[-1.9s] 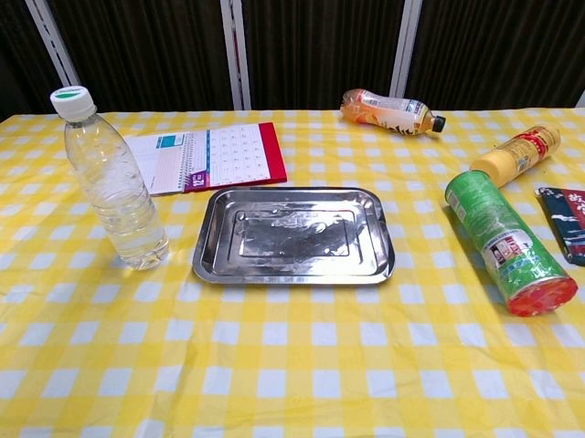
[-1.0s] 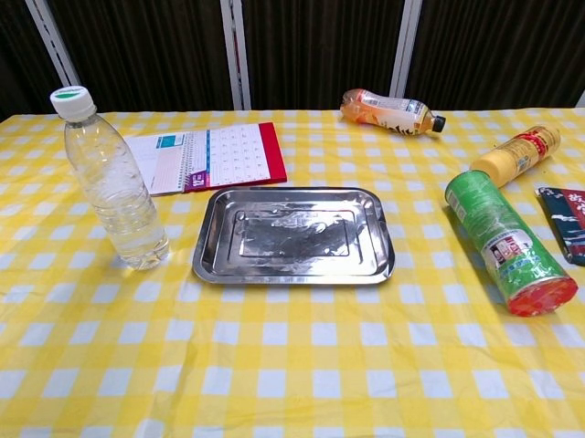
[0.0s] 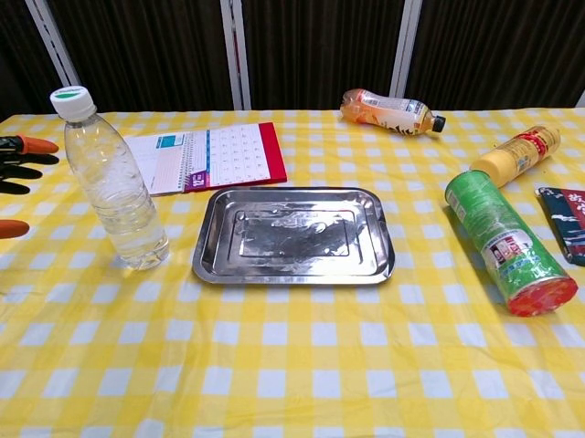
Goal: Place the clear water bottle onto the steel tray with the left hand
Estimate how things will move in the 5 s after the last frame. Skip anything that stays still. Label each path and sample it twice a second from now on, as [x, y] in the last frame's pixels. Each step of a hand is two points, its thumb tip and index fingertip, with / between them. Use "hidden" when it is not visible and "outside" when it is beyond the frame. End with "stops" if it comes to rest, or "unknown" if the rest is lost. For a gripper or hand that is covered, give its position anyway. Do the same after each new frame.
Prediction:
clear water bottle: [112, 185] [112, 185] [112, 185] [112, 185] [118, 185] [116, 180] [102, 167] [40, 117] hidden hidden hidden
left robot hand: [27, 227]/[58, 148] [49, 218]/[69, 136] [83, 220]/[91, 144] [122, 235]/[128, 162] [127, 215]/[140, 169] [125, 207]/[138, 165] [114, 196]/[125, 156] [47, 141]/[54, 96] outside outside outside

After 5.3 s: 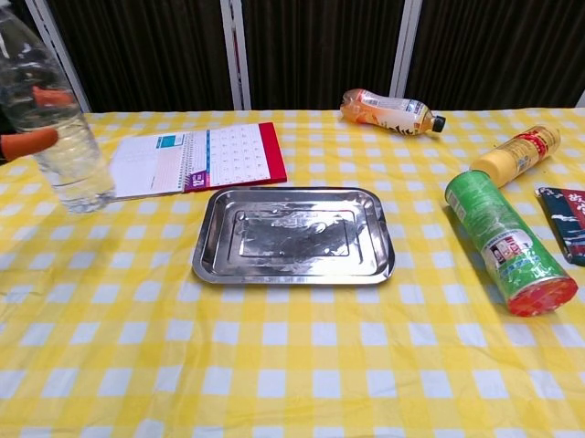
clear water bottle: [48, 111] [65, 109] [2, 123] hidden [26, 118] [37, 106] [18, 84] [38, 29] [27, 43] [9, 87] [36, 20]
left robot hand: [56, 135]/[72, 99] [121, 127]/[133, 90] outside outside outside [43, 127]/[58, 93] [18, 97]/[31, 61] [37, 58]/[49, 20] outside [10, 96]/[21, 64] outside

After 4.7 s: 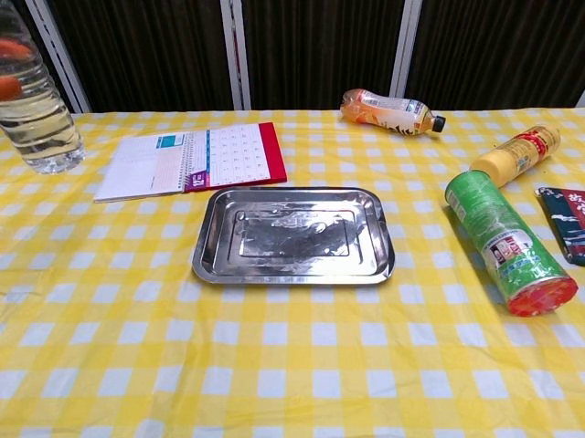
clear water bottle: [14, 73] [38, 16] [9, 83] [25, 86] [116, 105] [218, 141] [269, 158] [273, 166] [265, 167] [270, 174] [249, 171]
left robot hand: [19, 85]/[31, 53] outside outside [37, 102]/[49, 69] [127, 129]/[136, 99] [230, 166]/[235, 137] [280, 183]/[281, 151] [284, 191]/[285, 157] [274, 193]/[280, 156] [281, 200]/[282, 166] [263, 196]/[269, 161]

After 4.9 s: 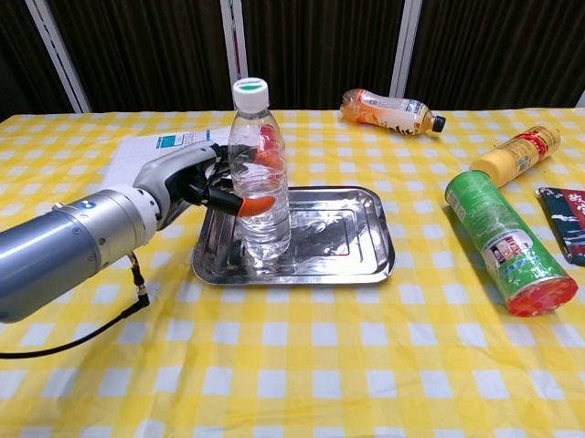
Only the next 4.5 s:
clear water bottle: [260, 175] [208, 156] [235, 159] [260, 167] [258, 172] [255, 175] [251, 174] stops
left robot hand: [273, 200]/[280, 165] [221, 180]/[228, 142] [248, 178]/[256, 146] [274, 183]/[279, 154] [282, 197]/[278, 152] [285, 203]/[276, 148] [273, 195]/[268, 140] [249, 188]/[248, 131] [187, 172]/[193, 110] [120, 154]/[132, 89]

